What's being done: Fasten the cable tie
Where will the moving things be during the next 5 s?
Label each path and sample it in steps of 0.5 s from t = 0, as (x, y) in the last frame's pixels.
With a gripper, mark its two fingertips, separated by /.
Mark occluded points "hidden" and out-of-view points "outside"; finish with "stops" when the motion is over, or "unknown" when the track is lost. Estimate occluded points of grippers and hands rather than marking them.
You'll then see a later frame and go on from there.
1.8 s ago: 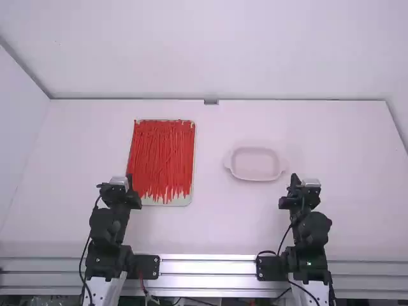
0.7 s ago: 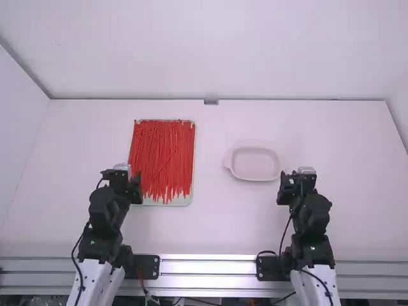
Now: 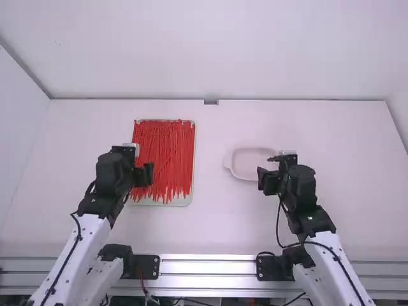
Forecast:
robot's left gripper: (134, 164)/(153, 165) (135, 155)/(160, 155) (138, 140)/(164, 141) (145, 123)/(169, 126) (149, 120)/(172, 123) (156, 128)/(173, 129) (161, 130)/(168, 130) (161, 132)/(166, 132) stops
robot's right gripper: (258, 168)/(278, 166) (250, 162)/(276, 160) (248, 160)/(275, 158) stops

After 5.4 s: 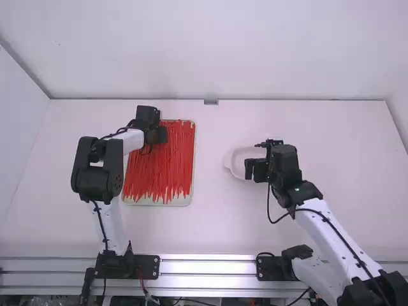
red cable tie: (152, 161) (152, 161) (152, 161) (152, 161) (152, 161) (152, 161) (152, 160) (152, 160) (154, 141) (151, 138) (151, 145)
robot's left gripper: (160, 134)/(165, 134) (160, 134)/(164, 134) (162, 132)/(165, 132) (159, 134)/(165, 134) (160, 135)/(164, 134) (161, 135)/(163, 135) (161, 132)/(163, 132) (161, 126)/(162, 126) (154, 98)/(155, 98) (145, 90)/(145, 90) (143, 106)/(144, 106)
robot's right gripper: (245, 161)/(272, 159) (245, 161)/(271, 159) (244, 161)/(271, 159) (244, 162)/(270, 159) (244, 162)/(270, 159) (244, 162)/(271, 159) (244, 162)/(271, 159) (244, 161)/(270, 159) (244, 161)/(270, 158) (243, 161)/(270, 158) (238, 160)/(264, 155)

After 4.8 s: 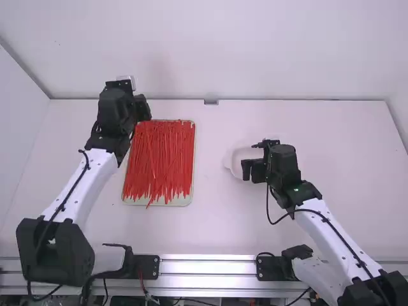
red cable tie: (148, 142) (155, 151) (176, 151) (196, 155) (204, 156) (204, 157) (205, 158) (208, 159) (215, 158) (229, 155) (238, 143)
robot's left gripper: (142, 96)/(143, 96) (152, 115)/(153, 115) (178, 113)/(179, 113) (199, 116)/(199, 116) (207, 118)/(207, 118) (207, 118)/(208, 118) (209, 118)/(209, 119) (212, 120)/(212, 120) (212, 120)/(213, 121) (190, 108)/(204, 118) (195, 90)/(202, 115)
robot's right gripper: (242, 162)/(268, 158) (227, 155)/(250, 146) (206, 154)/(225, 138) (198, 152)/(218, 137) (204, 145)/(218, 136) (206, 143)/(215, 137) (205, 144)/(214, 137) (207, 142)/(212, 139) (209, 140)/(209, 140) (225, 136)/(225, 136) (240, 124)/(240, 124)

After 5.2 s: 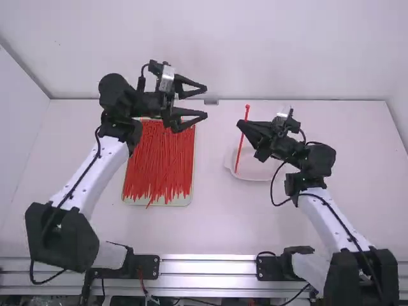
red cable tie: (242, 138) (230, 141) (224, 139) (225, 139) (220, 130) (217, 122) (217, 115) (217, 114) (224, 112) (252, 92) (257, 80)
robot's left gripper: (208, 90)/(208, 115) (234, 105)/(229, 123) (233, 108)/(231, 117) (232, 111)/(232, 111) (225, 102)/(225, 102) (220, 83)/(220, 83) (220, 81)/(220, 81) (220, 79)/(220, 79) (222, 71)/(220, 92) (216, 69)/(216, 91) (215, 66)/(217, 88)
robot's right gripper: (237, 123)/(237, 123) (224, 124)/(224, 124) (219, 123)/(219, 123) (220, 122)/(220, 122) (217, 135)/(220, 120) (215, 144)/(218, 124) (215, 149)/(216, 135) (215, 145)/(215, 145) (219, 142)/(219, 142) (246, 121)/(246, 121) (256, 97)/(256, 97)

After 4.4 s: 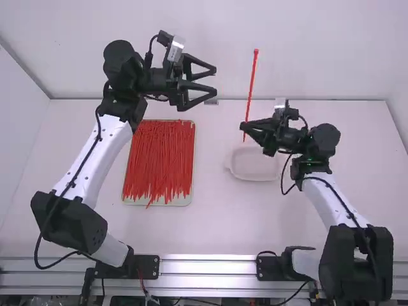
red cable tie: (251, 95) (256, 82) (262, 70) (268, 57) (256, 68) (245, 79) (238, 83) (232, 86) (226, 89) (212, 90) (202, 94)
robot's left gripper: (216, 70)/(216, 92) (215, 68)/(216, 90) (198, 53)/(206, 72) (195, 51)/(205, 67) (193, 49)/(204, 61) (208, 51)/(217, 60) (213, 54)/(220, 57) (214, 54)/(216, 55) (214, 54)/(214, 54) (202, 54)/(202, 54) (197, 61)/(197, 61)
robot's right gripper: (242, 124)/(242, 124) (259, 100)/(259, 100) (250, 95)/(250, 95) (262, 94)/(262, 94) (259, 104)/(259, 104) (254, 111)/(254, 111) (240, 117)/(240, 117) (239, 117)/(239, 117) (237, 118)/(237, 118) (206, 127)/(235, 119) (204, 137)/(236, 118)

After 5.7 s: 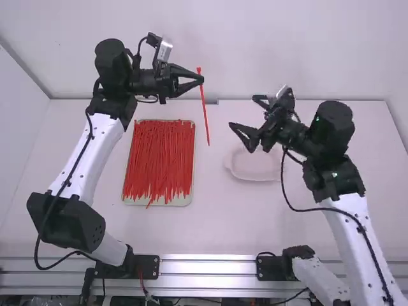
red cable tie: (204, 106) (210, 110) (216, 113) (219, 113) (219, 111) (220, 109) (220, 108) (220, 108) (214, 105) (210, 101) (206, 97)
robot's left gripper: (204, 80)/(204, 80) (204, 82)/(204, 82) (212, 87)/(212, 87) (220, 92)/(220, 92) (220, 82)/(220, 85) (220, 79)/(220, 83) (221, 80)/(221, 81) (222, 81)/(222, 81) (214, 76)/(214, 76) (198, 60)/(198, 60) (201, 50)/(201, 50)
robot's right gripper: (230, 125)/(251, 98) (232, 120)/(240, 91) (214, 126)/(217, 98) (212, 112)/(212, 112) (213, 108)/(213, 108) (214, 107)/(214, 107) (214, 107)/(214, 107) (214, 107)/(214, 107) (218, 129)/(218, 95) (233, 134)/(230, 98) (225, 141)/(221, 102)

